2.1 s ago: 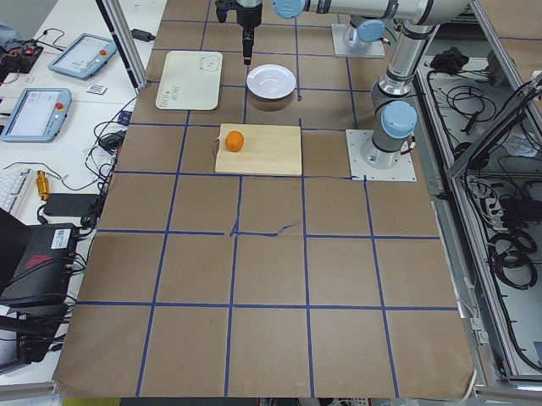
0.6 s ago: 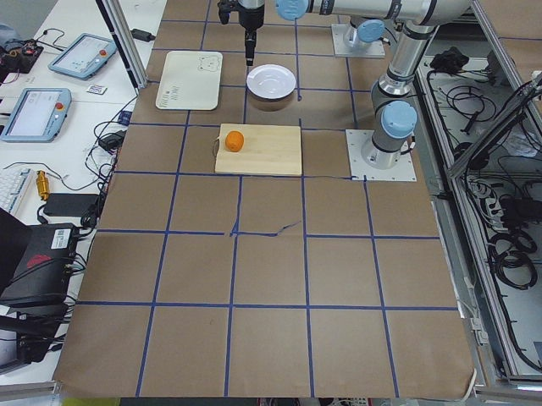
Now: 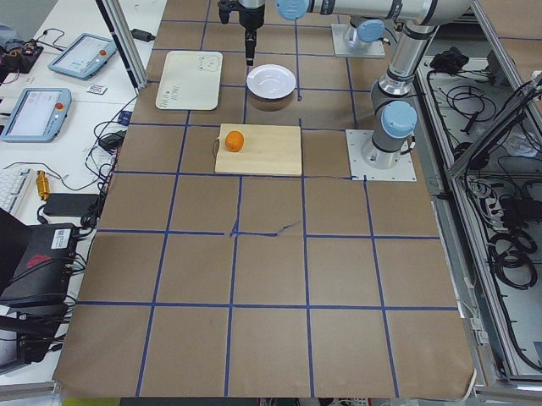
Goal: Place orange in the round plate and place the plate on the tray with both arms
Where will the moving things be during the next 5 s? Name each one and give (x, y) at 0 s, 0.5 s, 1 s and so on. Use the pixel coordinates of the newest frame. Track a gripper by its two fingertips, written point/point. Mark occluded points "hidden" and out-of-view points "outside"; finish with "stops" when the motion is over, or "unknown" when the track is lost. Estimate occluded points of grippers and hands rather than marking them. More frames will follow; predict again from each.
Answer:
orange: (235, 141) (235, 141) (235, 141) (235, 141) (235, 141) (235, 141) (233, 138) (231, 134) (244, 116) (260, 95) (271, 82)
robot's left gripper: (251, 67)/(251, 51) (251, 67)/(252, 51) (250, 72)/(250, 56) (242, 107)/(244, 90) (237, 137)/(240, 121) (239, 149)/(242, 134) (239, 151)/(242, 138) (237, 149)/(239, 137) (245, 112)/(247, 98) (271, 87)/(273, 74) (277, 90)/(277, 77)

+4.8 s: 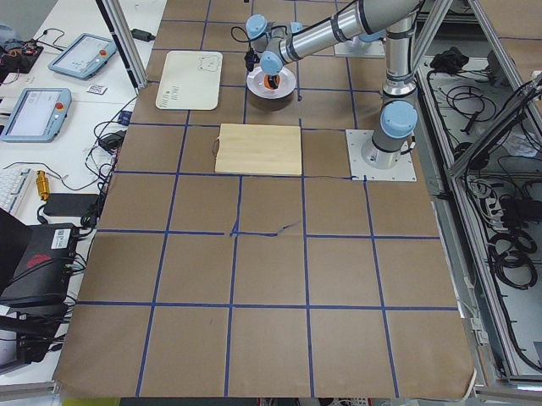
robot's left gripper: (277, 89)/(277, 76) (270, 86)/(270, 70) (249, 77)/(248, 60) (247, 64)/(249, 47) (253, 54)/(255, 38) (257, 56)/(259, 41) stops
robot's right gripper: (247, 6)/outside (247, 6)/outside (247, 7)/outside (245, 5)/outside (235, 1)/outside (235, 1)/outside (246, 25)/(247, 16) (249, 47)/(251, 42) (253, 64)/(255, 61) (261, 73)/(262, 70) (266, 77)/(267, 75)

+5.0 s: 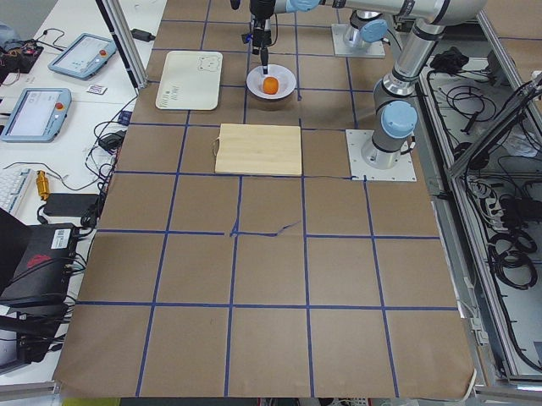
orange: (270, 85) (264, 85) (256, 83) (236, 75) (217, 67) (198, 68) (189, 74) (189, 78) stops
white round plate: (271, 81) (266, 80) (260, 78) (240, 71) (221, 63) (203, 65) (194, 71) (193, 75) stops
robot's right gripper: (266, 77)/(267, 74) (266, 78)/(267, 77) (259, 74)/(260, 74) (249, 66)/(249, 66) (228, 59)/(228, 59) (202, 64)/(202, 64) (196, 70)/(197, 70) (195, 70)/(197, 70) (194, 49)/(198, 46) (219, 16)/(223, 8) outside

